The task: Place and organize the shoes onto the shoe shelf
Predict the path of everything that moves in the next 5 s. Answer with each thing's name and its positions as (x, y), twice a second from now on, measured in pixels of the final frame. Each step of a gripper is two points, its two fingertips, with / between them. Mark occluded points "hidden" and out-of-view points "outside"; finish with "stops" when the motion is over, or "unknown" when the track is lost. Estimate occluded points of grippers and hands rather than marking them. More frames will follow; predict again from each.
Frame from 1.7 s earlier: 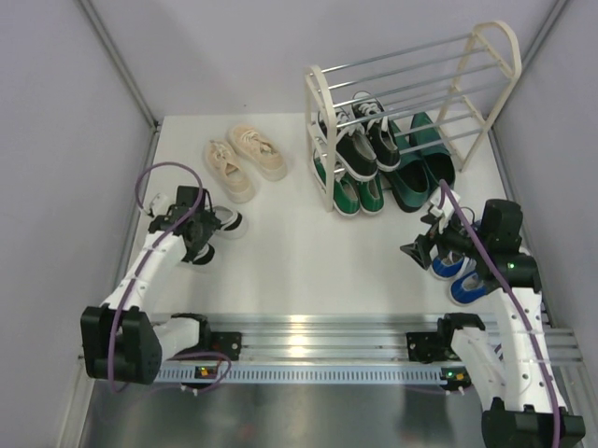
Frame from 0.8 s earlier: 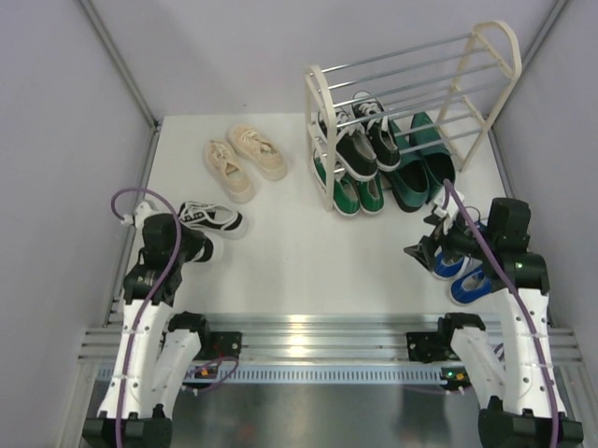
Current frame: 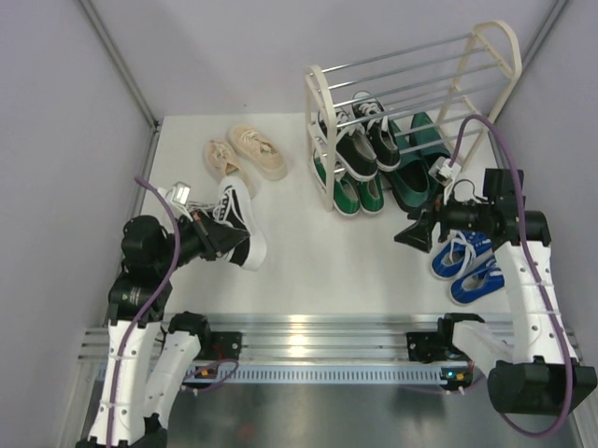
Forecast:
black and white sneaker: (240, 224) (294, 252) (345, 256) (382, 249) (394, 249) (395, 260) (390, 284) (386, 289) (364, 283) (350, 267) (349, 262)
robot's left gripper: (247, 231)/(247, 231) (302, 264)/(302, 264) (349, 281)/(349, 281) (392, 270)/(392, 271) (406, 271)/(410, 274) (343, 244)/(363, 266) (336, 247)/(353, 272) (358, 258)/(368, 279) (349, 263)/(352, 267) (316, 262)/(319, 261) (316, 260)/(319, 257)
robot's right gripper: (395, 237)/(407, 216) (396, 234)/(410, 214) (393, 219)/(413, 217) (382, 221)/(398, 228) (388, 223)/(394, 222) (389, 243)/(391, 235) (376, 275)/(375, 264) (376, 283)/(373, 271) (378, 287)/(376, 253) (392, 301)/(384, 263) (387, 297)/(381, 270)

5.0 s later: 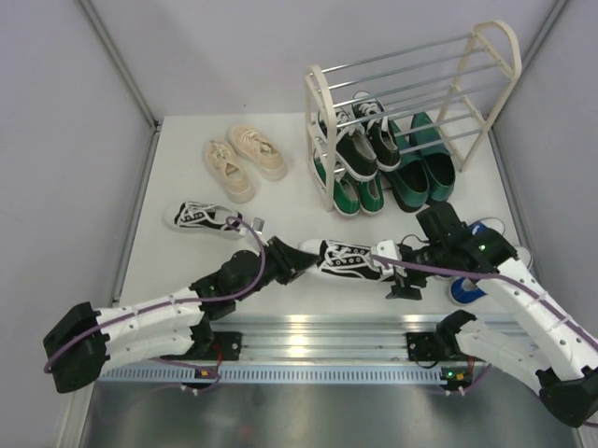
black and white sneaker: (349, 261) (351, 261) (395, 235) (436, 193) (452, 151) (438, 127) (423, 118) (418, 120) (420, 124) stops
robot's left gripper: (316, 259)/(319, 256) (318, 259)/(321, 256) (282, 241)/(297, 238) (256, 248)/(274, 247) (254, 250)/(273, 250) (254, 250)/(273, 251) (254, 250)/(273, 250) (254, 251)/(273, 251) (252, 251)/(271, 247) (231, 246)/(256, 229) (203, 232)/(219, 209)
robot's right gripper: (386, 296)/(381, 270) (380, 282)/(380, 281) (418, 264)/(418, 263) (455, 243)/(455, 242) (459, 172)/(460, 172) (440, 146)/(441, 146) (415, 138)/(416, 137) (416, 138)/(422, 132) (418, 141)/(438, 123) (404, 224)/(421, 198) (400, 253)/(414, 227)

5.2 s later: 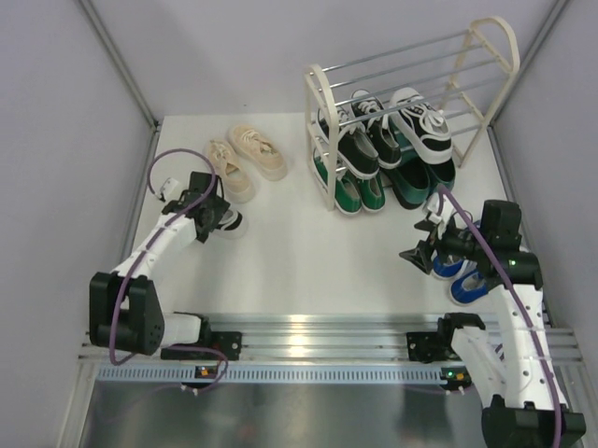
black and white sneaker: (206, 218) (214, 215) (264, 228) (341, 255) (387, 247) (415, 238) (418, 240) (413, 262) (395, 270) (393, 271) (384, 266)
robot's left gripper: (205, 231)/(219, 210) (212, 225)/(212, 225) (255, 230)/(255, 230) (336, 281)/(336, 281) (377, 254)/(377, 254) (403, 249)/(403, 249) (400, 258)/(417, 259) (354, 266)/(370, 281) (335, 266)/(352, 281) (349, 266)/(363, 275) (345, 262)/(349, 263)
robot's right gripper: (401, 252)/(415, 226) (401, 252)/(416, 226) (405, 245)/(414, 218) (391, 246)/(399, 221) (402, 239)/(428, 215) (418, 239)/(439, 226) (439, 227)/(441, 226) (418, 243)/(419, 242) (398, 250)/(399, 249) (393, 253)/(394, 252) (392, 266)/(401, 231)

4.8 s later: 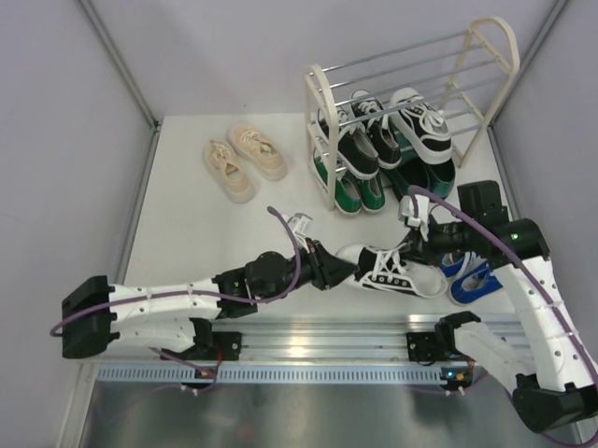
black and white sneaker: (392, 270) (373, 260) (362, 248) (381, 237) (426, 222) (483, 200) (500, 162) (507, 153) (491, 135) (473, 116) (467, 107)
robot's left gripper: (353, 264)/(357, 265) (328, 260)/(332, 260) (326, 249)/(330, 249) (335, 240)/(339, 240) (304, 214)/(321, 218) (267, 234)/(289, 241) (261, 239)/(283, 245) stops
robot's right gripper: (394, 255)/(395, 251) (399, 254)/(420, 223) (403, 245)/(422, 228) (412, 236)/(413, 235) (476, 217)/(477, 217) (536, 216)/(538, 216) (547, 183)/(549, 183) (550, 179)/(551, 180) (528, 161)/(529, 162) (505, 143)/(506, 144) (495, 132)/(496, 133)

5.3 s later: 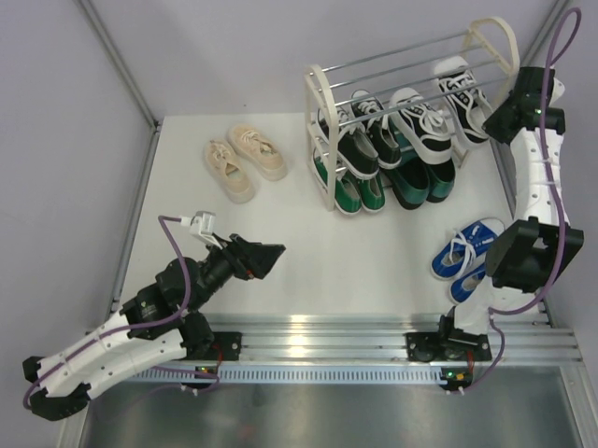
black and white sneaker: (463, 103) (454, 114) (455, 114) (455, 114) (454, 113) (450, 107) stops
robot's left gripper: (261, 243)/(283, 245) (262, 244)/(283, 246) (264, 246)/(285, 248) (262, 246)/(283, 249) (261, 247)/(282, 250) (261, 247)/(282, 250) (261, 247)/(282, 250) (261, 247)/(283, 250) (261, 247)/(283, 250) (259, 241)/(284, 243) (241, 206)/(267, 190)
robot's right gripper: (488, 131)/(489, 132) (477, 120)/(487, 129) (473, 107)/(496, 126) (503, 145)/(504, 145) (478, 154)/(478, 154) (470, 147)/(471, 147) (460, 155)/(463, 154) (419, 178)/(420, 178) (431, 159)/(432, 158) (423, 169)/(427, 165) (402, 238)/(420, 215)

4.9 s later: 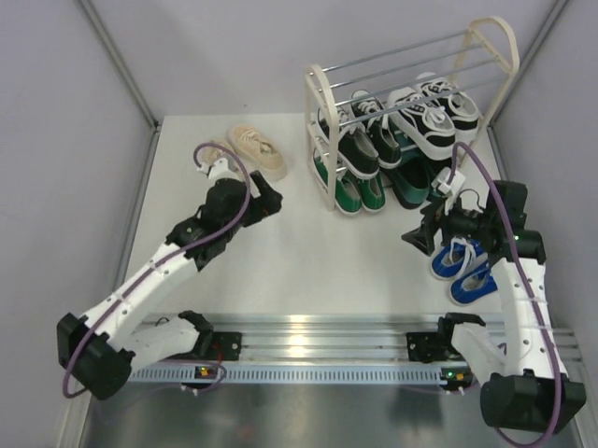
beige sneaker: (229, 171) (229, 171) (229, 171) (247, 187) (283, 218) (342, 269) (378, 249) (391, 238) (403, 264) (392, 269) (391, 269)
robot's left gripper: (251, 208)/(279, 196) (216, 190)/(235, 172) (222, 190)/(235, 179) (226, 196)/(226, 196) (268, 243)/(268, 243) (310, 280)/(310, 280) (348, 262)/(349, 262) (364, 253)/(365, 254) (343, 243)/(359, 269) (370, 265)/(379, 295) (375, 253)/(388, 281)
robot's right gripper: (403, 234)/(421, 211) (406, 241)/(425, 216) (407, 240)/(427, 215) (407, 241)/(427, 215) (406, 244)/(417, 218) (396, 235)/(411, 213) (402, 220)/(426, 215) (404, 211)/(409, 211) (401, 244)/(404, 234) (388, 252)/(387, 239) (387, 255)/(386, 240)

